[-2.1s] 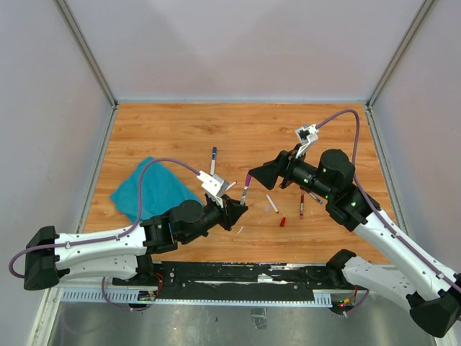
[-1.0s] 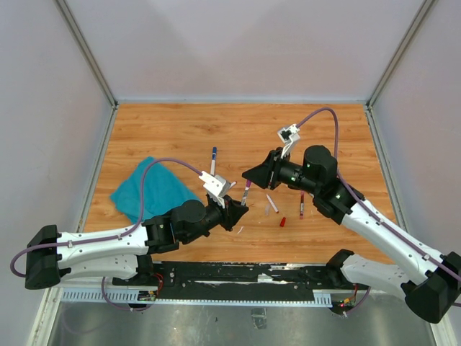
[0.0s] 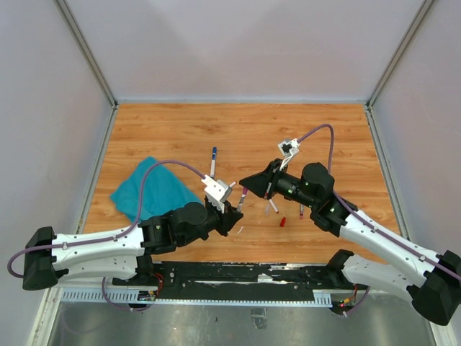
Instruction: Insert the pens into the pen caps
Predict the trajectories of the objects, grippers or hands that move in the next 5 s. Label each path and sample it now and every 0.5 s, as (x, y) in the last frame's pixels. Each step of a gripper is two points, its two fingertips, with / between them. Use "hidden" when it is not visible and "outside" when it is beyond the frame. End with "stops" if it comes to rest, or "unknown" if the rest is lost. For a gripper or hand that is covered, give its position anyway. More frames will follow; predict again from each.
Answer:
white marker with purple cap: (241, 200) (240, 204) (239, 206) (240, 199) (235, 187) (228, 172) (223, 160) hidden hidden hidden (223, 165)
robot's left gripper: (241, 210)/(243, 211) (239, 214)/(240, 215) (237, 216)/(239, 218) (243, 207)/(244, 209) (236, 201)/(238, 202) (230, 184)/(232, 185) (222, 171)/(224, 172) (224, 165)/(226, 166) stops
robot's right gripper: (240, 183)/(241, 182) (235, 190)/(237, 189) (236, 193)/(238, 192) (243, 189)/(251, 183) (261, 200)/(275, 190) (263, 204)/(283, 195) (267, 206)/(288, 200) (269, 212)/(290, 206) (271, 214)/(292, 208) stops

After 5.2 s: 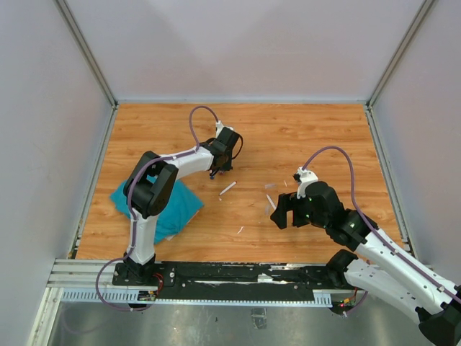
thin red pen: hidden hidden hidden hidden hidden (302, 204) (302, 204) (302, 204) (302, 204) (295, 199) (289, 194)
robot's left gripper: (222, 166)/(225, 166) (221, 168)/(223, 168) (220, 173)/(223, 173) (218, 174)/(223, 174) (223, 158)/(228, 159) (214, 185)/(219, 186) (211, 181)/(216, 183) (208, 182)/(214, 183) (208, 182)/(213, 183) (207, 182)/(213, 183) (209, 181)/(218, 182)
robot's right gripper: (272, 216)/(293, 210) (272, 216)/(293, 210) (272, 216)/(292, 211) (272, 216)/(292, 211) (273, 215)/(294, 209) (286, 200)/(308, 199) (294, 198)/(312, 199) (300, 204)/(311, 204) (299, 204)/(306, 203) (301, 201)/(303, 201) (298, 195)/(300, 195)

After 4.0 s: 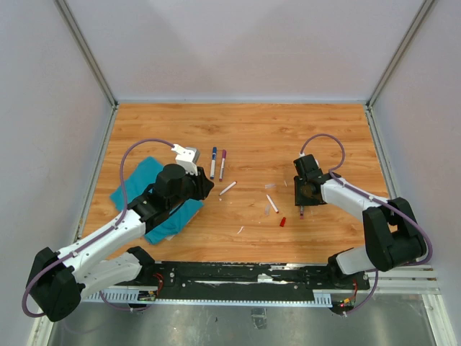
thin red pen: (302, 204) (295, 199) (288, 194) (281, 188) (267, 187) (255, 187) (252, 187) (246, 187) (240, 186) (229, 186) (224, 184)
robot's left gripper: (208, 182)/(213, 183) (207, 182)/(213, 183) (209, 181)/(218, 182) (229, 189)/(239, 193) (244, 193)/(253, 199) (248, 196)/(256, 201) (253, 197)/(255, 198) (250, 196)/(252, 196) (240, 195)/(241, 195) (229, 194)/(230, 195) (223, 193)/(225, 194)
robot's right gripper: (299, 203)/(306, 203) (301, 201)/(303, 201) (298, 195)/(300, 195) (280, 187)/(281, 187) (266, 181)/(267, 181) (254, 187)/(254, 187) (250, 187)/(251, 187) (252, 187)/(255, 186) (269, 187)/(280, 185) (283, 197)/(298, 195) (274, 194)/(287, 190)

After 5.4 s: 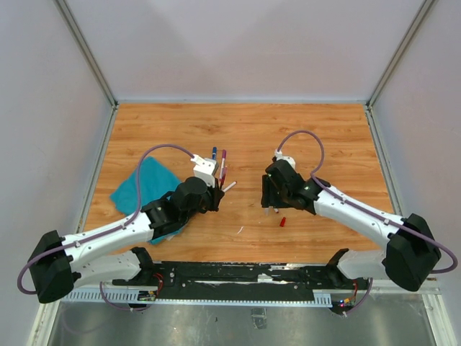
thin red pen: (222, 182) (220, 182) (220, 182) (217, 180) (212, 179) (208, 179) (208, 179) (210, 180) (214, 181) (224, 186) (236, 194)
clear pen cap: (267, 210) hidden hidden hidden hidden hidden (250, 210) (252, 213) (252, 195) (254, 176) (256, 171)
robot's left gripper: (221, 191)/(223, 192) (221, 190)/(222, 191) (220, 190)/(221, 191) (218, 190)/(219, 191) (215, 189)/(217, 189) (208, 185)/(210, 185) (210, 187)/(211, 187) (211, 187)/(213, 188) (217, 189)/(218, 189) (223, 191)/(225, 192) (236, 200)/(237, 201)
robot's right gripper: (262, 202)/(277, 202) (262, 211)/(274, 214) (263, 210)/(272, 212) (264, 209)/(267, 210) (259, 212)/(262, 211) (251, 214)/(253, 212) (249, 213)/(250, 210) (253, 215)/(253, 211) (253, 199)/(254, 196) (248, 183)/(250, 182) (254, 175)/(255, 175)

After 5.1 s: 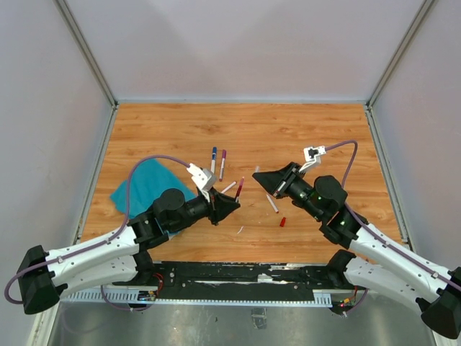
clear pen cap: (256, 171) (257, 167) (255, 169) (253, 172) (251, 174) (249, 173) (248, 170) (245, 168) (245, 169) (243, 173) (242, 178)
robot's right gripper: (254, 174)/(256, 174) (255, 170)/(256, 169) (253, 171)/(254, 170) (251, 176)/(252, 175) (249, 179)/(250, 178) (247, 177)/(248, 176) (246, 184)/(253, 177) (257, 178)/(270, 171) (247, 165)/(258, 159) (240, 169)/(244, 166) (240, 171)/(241, 170)

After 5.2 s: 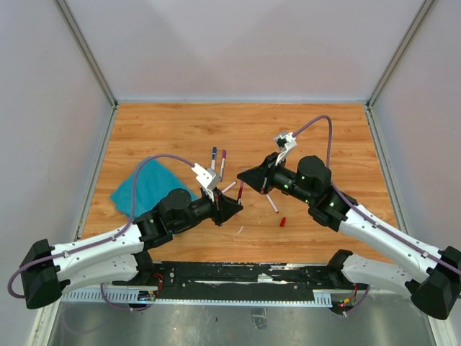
thin red pen: (240, 196) (238, 203) (236, 209) (236, 211) (237, 212) (240, 210) (241, 206) (240, 187) (242, 178) hidden (230, 160)
clear pen cap: (242, 180) (240, 187) (237, 194) (235, 195) (237, 195) (246, 195) (246, 190) (239, 168) (244, 160) hidden hidden
robot's left gripper: (241, 204)/(243, 205) (240, 210)/(241, 211) (239, 217)/(240, 218) (238, 218)/(239, 220) (238, 219)/(240, 220) (240, 216)/(241, 217) (241, 214)/(242, 215) (241, 195)/(242, 196) (241, 186)/(242, 186) (232, 171)/(233, 171) (229, 167)/(230, 167)
robot's right gripper: (239, 176)/(239, 175) (236, 185)/(237, 184) (231, 194)/(232, 193) (229, 196)/(229, 195) (235, 196)/(236, 195) (242, 195)/(243, 195) (243, 195)/(244, 194) (259, 204)/(271, 195) (277, 196)/(299, 189) (275, 205)/(300, 199) (276, 209)/(301, 203)

